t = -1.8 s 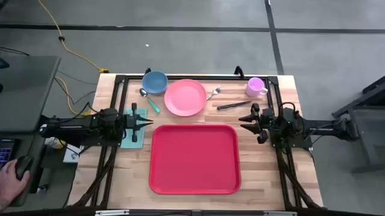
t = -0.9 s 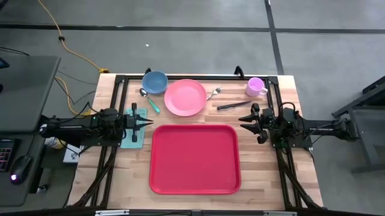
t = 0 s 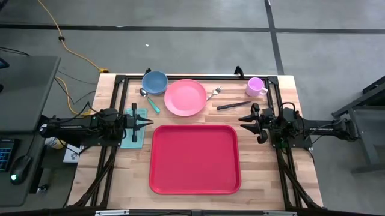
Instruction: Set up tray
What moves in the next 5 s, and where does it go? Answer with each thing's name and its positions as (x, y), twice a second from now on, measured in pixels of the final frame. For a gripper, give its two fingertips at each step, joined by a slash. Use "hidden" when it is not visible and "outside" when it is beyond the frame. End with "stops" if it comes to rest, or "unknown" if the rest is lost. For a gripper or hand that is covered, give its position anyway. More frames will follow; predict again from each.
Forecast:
robot's right gripper: (240, 124)/(239, 120) (240, 124)/(239, 120) (240, 124)/(239, 120) (247, 111)/(246, 106) (285, 66)/(290, 63) (304, 58)/(310, 57) (303, 62)/(309, 60) (322, 59)/(328, 57) (359, 42)/(364, 42) (344, 27)/(347, 26) (331, 29)/(334, 27)

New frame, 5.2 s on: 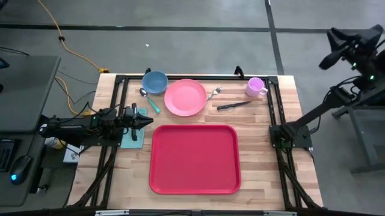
robot's right gripper: (322, 35)/(325, 33) (283, 63)/(285, 61) (267, 92)/(269, 90) (253, 101)/(255, 100) (265, 94)/(272, 88) (260, 97)/(267, 91) (260, 94)/(269, 89) (249, 92)/(257, 87) (246, 95)/(252, 89) (246, 92)/(251, 89) (249, 91)/(249, 91)

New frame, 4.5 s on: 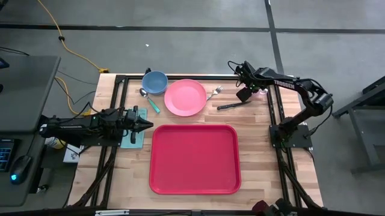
purple mug: (256, 87) (254, 86) (253, 85) (237, 101) (232, 124) (228, 130) (227, 132) stops
robot's right gripper: (246, 92)/(251, 89) (249, 91)/(249, 91) (244, 87)/(244, 87) (232, 105)/(232, 105) (225, 130)/(225, 130) (219, 140)/(219, 140) stops

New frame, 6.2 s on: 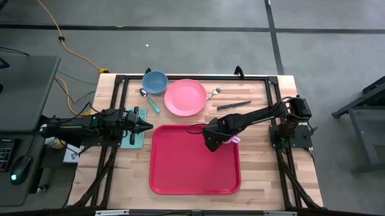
robot's right gripper: (217, 141)/(221, 136) (218, 137)/(224, 132) (223, 107)/(229, 103) (220, 77)/(227, 75) (204, 85)/(209, 85) (206, 87)/(212, 86) (205, 94)/(210, 94) (204, 98)/(209, 98) (202, 99)/(207, 100) (200, 105)/(205, 105) (201, 108)/(207, 108)

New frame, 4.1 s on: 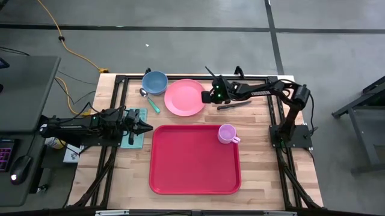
robot's right gripper: (201, 100)/(206, 101) (201, 107)/(206, 107) (202, 106)/(207, 106) (196, 107)/(201, 107) (196, 104)/(201, 105) (196, 104)/(200, 105) (198, 105)/(199, 105) (199, 107)/(199, 107) (201, 104)/(201, 104) (206, 95)/(206, 95) (210, 86)/(210, 86)

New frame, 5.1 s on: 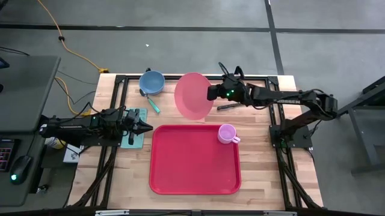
pink plate: (194, 96) (191, 99) (188, 102) (185, 106) (184, 107) (182, 109) (182, 110) (182, 110) (182, 112) (182, 122) (180, 149)
robot's left gripper: (153, 128)/(152, 130) (153, 128)/(153, 129) (153, 121)/(153, 123) (152, 113)/(153, 116) (153, 115)/(153, 118) (155, 115)/(155, 117) (159, 114)/(159, 116) (164, 112)/(165, 114) (165, 117)/(165, 117) (165, 122)/(165, 122) (164, 145)/(164, 145)
robot's right gripper: (209, 86)/(209, 86) (202, 91)/(202, 91) (202, 91)/(202, 91) (201, 89)/(201, 89) (200, 91)/(200, 91) (198, 91)/(198, 91) (198, 92)/(198, 92) (198, 92)/(198, 92) (198, 91)/(198, 91) (208, 79)/(209, 78) (219, 77)/(223, 74)

